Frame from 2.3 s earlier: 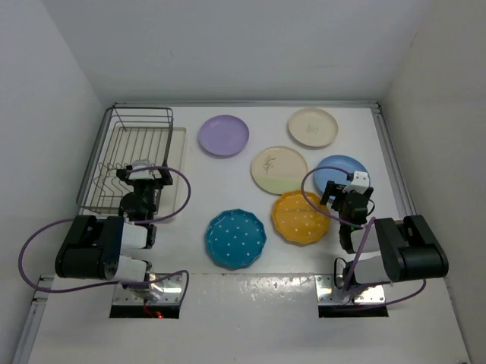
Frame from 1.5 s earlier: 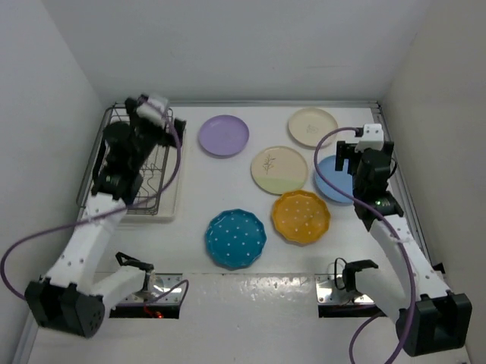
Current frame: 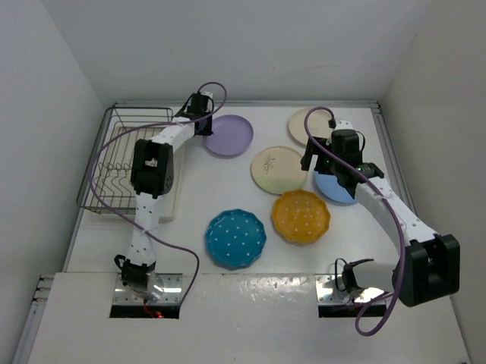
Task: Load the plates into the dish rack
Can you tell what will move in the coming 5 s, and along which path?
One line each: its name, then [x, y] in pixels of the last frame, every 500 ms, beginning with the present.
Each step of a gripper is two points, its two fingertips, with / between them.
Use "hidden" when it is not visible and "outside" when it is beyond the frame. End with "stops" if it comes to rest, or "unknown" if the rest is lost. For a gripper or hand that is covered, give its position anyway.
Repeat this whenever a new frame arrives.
purple plate: [228, 135] [207, 98] [160, 70] [96, 132] [84, 157] [84, 160] [86, 160] [89, 166] [89, 166] [91, 167] [93, 168]
robot's left gripper: [205, 133]/[208, 133] [206, 120]/[206, 120] [132, 42]/[132, 42] [62, 127]/[62, 127] [57, 148]/[57, 148] [59, 149]/[59, 149] [59, 140]/[59, 140] [66, 143]/[66, 143] [60, 137]/[60, 137] [72, 150]/[72, 150] [78, 155]/[86, 159]
robot's right gripper: [304, 160]/[328, 163] [299, 158]/[323, 159] [284, 153]/[307, 150] [264, 147]/[285, 142] [249, 151]/[270, 143] [247, 159]/[268, 149] [246, 159]/[266, 149] [247, 159]/[267, 148] [247, 158]/[267, 147] [247, 158]/[268, 147] [260, 153]/[284, 145]

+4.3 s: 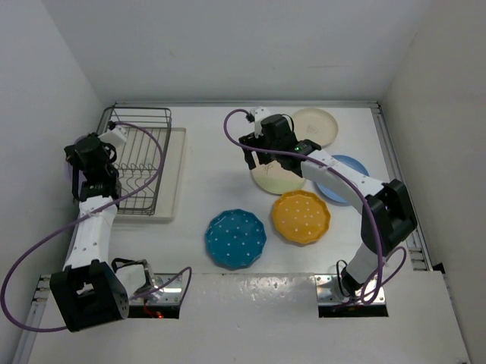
cream plate: [313, 127] [313, 127] [313, 127] [313, 127] [312, 127] [299, 114] [234, 147] [212, 141] [186, 127] [144, 126] [103, 156]
robot's left gripper: [69, 148]/[69, 148] [79, 157]/[79, 157] [70, 148]/[94, 160] [60, 120]/[94, 131] [108, 111]/[135, 121] [169, 130]/[188, 140] [190, 135]/[205, 142] [198, 145]/[204, 147] [189, 140]/[189, 140] [105, 120]/[105, 120] [85, 141]/[85, 141]
robot's right gripper: [247, 158]/[267, 147] [248, 158]/[271, 147] [294, 140]/[321, 143] [330, 129]/[349, 140] [334, 135]/[336, 136] [321, 112]/[322, 113] [260, 136]/[261, 136] [253, 142]/[254, 142] [237, 148]/[255, 144] [234, 141]/[253, 137] [229, 138]/[249, 135]

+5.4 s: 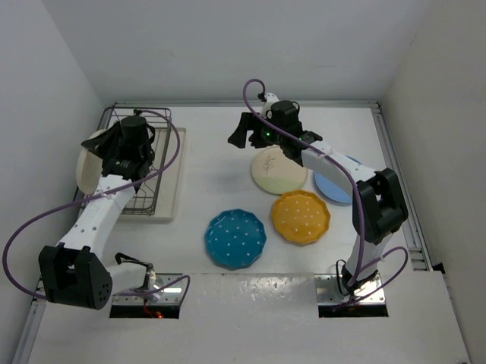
cream plate: [99, 162] [101, 170] [100, 171] [100, 171] [111, 168] [110, 168] [108, 168] [102, 169] stops
light blue plate: [342, 179] [342, 179] [342, 179] [342, 179] [342, 179] [342, 179] [342, 179] [342, 179] [342, 179] [342, 179] [338, 169]
robot's left gripper: [85, 144]/[85, 144] [90, 154]/[90, 154] [88, 154]/[88, 154] [88, 152]/[88, 152] [99, 161]/[99, 161] [100, 161]/[100, 161] [84, 148]/[107, 152] [77, 142]/[102, 148] [138, 103]/[166, 118] [185, 142]/[203, 155] [186, 141]/[204, 154]
robot's right gripper: [230, 139]/[249, 138] [230, 139]/[249, 138] [234, 142]/[253, 141] [234, 142]/[254, 141] [234, 142]/[254, 141] [236, 143]/[256, 142] [238, 144]/[258, 143] [240, 143]/[260, 142] [302, 133]/[327, 142] [356, 180]/[375, 194] [366, 185]/[367, 186]

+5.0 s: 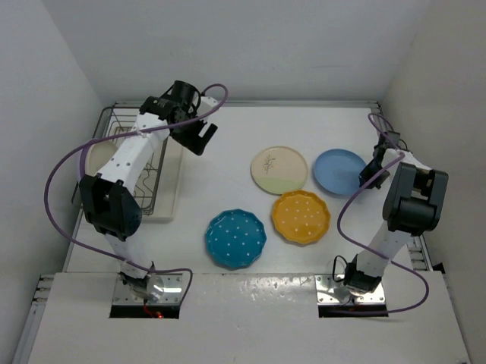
light blue plate: [341, 172] [289, 128] [239, 148] [227, 147] [225, 146] [170, 127] [120, 148] [111, 156] [116, 163] [118, 168] [114, 170]
robot's left gripper: [184, 140]/[203, 153] [204, 130]/[220, 143] [207, 137]/[220, 147] [204, 142]/[208, 144] [200, 138]/[200, 138] [151, 115]/[151, 115] [101, 133]/[101, 133] [93, 143]/[93, 143] [100, 152]/[100, 152] [99, 165]/[108, 170] [96, 146]/[112, 153]
robot's right gripper: [365, 187]/[366, 188] [329, 130]/[330, 130] [265, 145]/[266, 144] [256, 142]/[257, 142] [254, 143]/[255, 143] [241, 146]/[260, 142] [232, 136]/[250, 132] [223, 138]/[242, 132] [224, 141]/[243, 135] [227, 146]/[246, 141] [231, 149]/[250, 143]

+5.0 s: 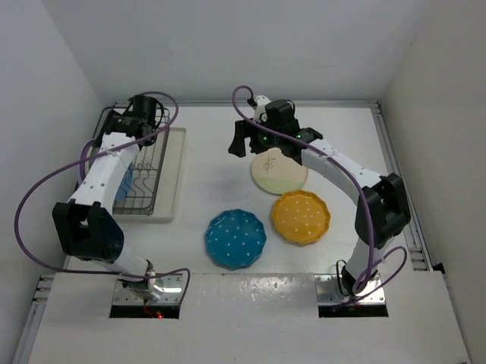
teal polka-dot plate: [235, 239] [235, 239] [235, 239] [235, 239] [235, 239] [235, 239] [235, 239] [235, 241] [232, 237] [220, 195] [174, 147]
robot's left gripper: [96, 146]/[112, 153] [167, 140]/[180, 151] [190, 165]/[201, 177] [203, 171]/[213, 184] [209, 179]/[219, 191] [197, 187]/[207, 199] [197, 207]/[206, 217] [206, 225]/[212, 233] [217, 227]/[217, 227] [208, 168]/[208, 168] [152, 123]/[152, 123]
robot's right gripper: [231, 149]/[250, 143] [263, 169]/[288, 167] [310, 215]/[337, 222] [322, 228]/[346, 244] [326, 227]/[349, 246] [325, 226]/[348, 243] [324, 228]/[349, 243] [323, 227]/[348, 242] [324, 226]/[349, 241] [323, 228]/[349, 242] [318, 226]/[345, 238]

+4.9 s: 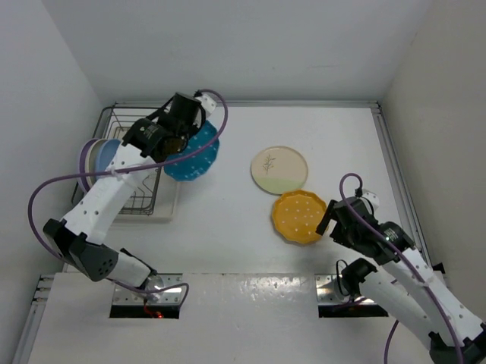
teal polka-dot plate: [190, 150] [109, 135] [112, 149] [117, 157] [118, 160] [125, 168] [122, 171] stops
orange polka-dot plate: [301, 217] [301, 217] [301, 217] [301, 217] [301, 217] [301, 217] [301, 217] [301, 217] [295, 218] [283, 232] [273, 239]
robot's left gripper: [169, 134]/[169, 134] [93, 125]/[93, 125] [98, 136]/[98, 136] [104, 144]/[104, 144] [104, 146]/[104, 146] [107, 152]/[107, 152] [111, 161]/[117, 165] [93, 138]/[116, 147] [155, 144]/[175, 160] [209, 190]/[220, 208] [235, 228]/[242, 241]
robot's right gripper: [319, 227]/[346, 239] [316, 224]/[342, 236] [319, 226]/[345, 237] [320, 226]/[346, 238] [320, 227]/[346, 239] [322, 227]/[348, 240] [324, 227]/[350, 241] [312, 224]/[339, 234] [316, 226]/[332, 231] [313, 235]/[314, 235] [302, 235]/[302, 236]

